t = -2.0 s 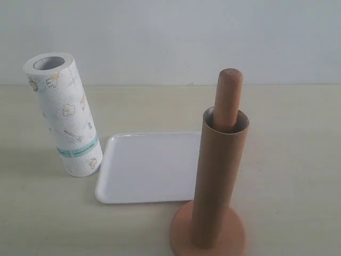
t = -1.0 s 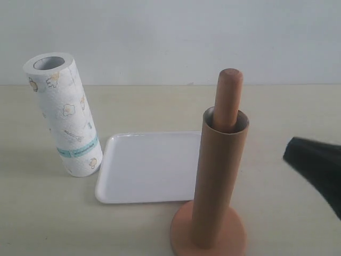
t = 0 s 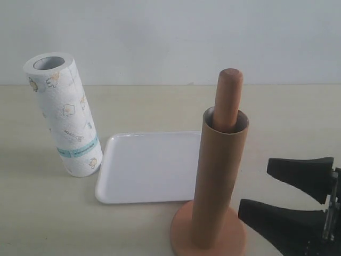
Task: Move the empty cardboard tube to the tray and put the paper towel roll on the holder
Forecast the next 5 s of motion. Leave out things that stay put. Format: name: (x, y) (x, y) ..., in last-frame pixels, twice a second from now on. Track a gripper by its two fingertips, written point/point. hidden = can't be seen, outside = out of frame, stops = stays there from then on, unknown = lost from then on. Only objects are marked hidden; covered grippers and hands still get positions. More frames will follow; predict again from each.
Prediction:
brown cardboard tube: (217, 176) (217, 176) (217, 176) (217, 176) (223, 161) (230, 143) (237, 125) (263, 41) (268, 3) (286, 15) (234, 44)
robot's right gripper: (242, 221)/(267, 180) (246, 201)/(275, 163) (235, 190)/(264, 147) (208, 202)/(245, 158) (201, 200)/(238, 168) (204, 195)/(224, 175) (211, 155)/(232, 131) (266, 6)/outside outside outside (158, 28)/outside

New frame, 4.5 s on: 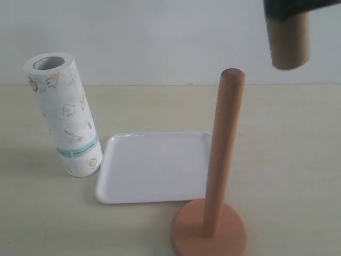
brown cardboard tube: (286, 15) (234, 44) (183, 74) (164, 111) (162, 148) (159, 164) (158, 166) (157, 164) stops
robot's right gripper: outside (158, 28)/outside (127, 86)/(140, 55) (147, 142)/(153, 112) (150, 184)/(152, 156) (150, 204)/(150, 176) (145, 201)/(146, 174) (144, 207)/(146, 166) (142, 188)/(145, 145) (167, 61)/(167, 61) (266, 26)/(266, 26)

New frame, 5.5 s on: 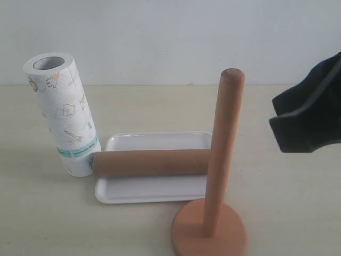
robot's right gripper: (276, 114)/(276, 114) (245, 127)/(246, 127) (256, 169)/(256, 169) outside outside outside outside stops

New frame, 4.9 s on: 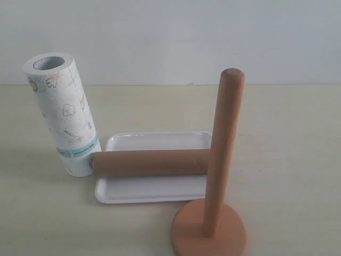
printed paper towel roll: (65, 114) (65, 114) (65, 114) (60, 100) (48, 64) (35, 28) (99, 23) (162, 17) (213, 21) (211, 60) (210, 108)
wooden paper towel holder: (217, 174) (217, 174) (217, 174) (217, 174) (217, 174) (217, 174) (217, 174) (217, 174) (217, 174) (213, 174) (208, 173)
robot's left gripper: outside (0, 117)/(33, 123) (21, 113)/(69, 124) (42, 105)/(84, 113) (46, 98)/(78, 104) outside outside outside outside outside (215, 74)/(240, 100)

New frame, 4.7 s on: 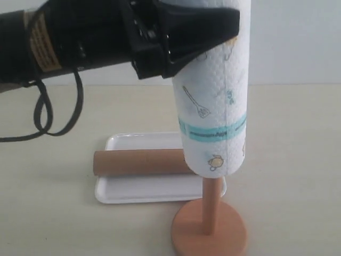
printed paper towel roll: (210, 76) (210, 130) (209, 164) (207, 169) (206, 173) stops
wooden paper towel holder: (212, 174) (206, 173) (202, 173) (200, 174) stops
robot's left gripper: (201, 13)/(233, 27) (218, 99)/(240, 129) (223, 127)/(242, 167) (220, 91)/(247, 132) outside outside/(104, 14) (98, 36)/(100, 39) stops

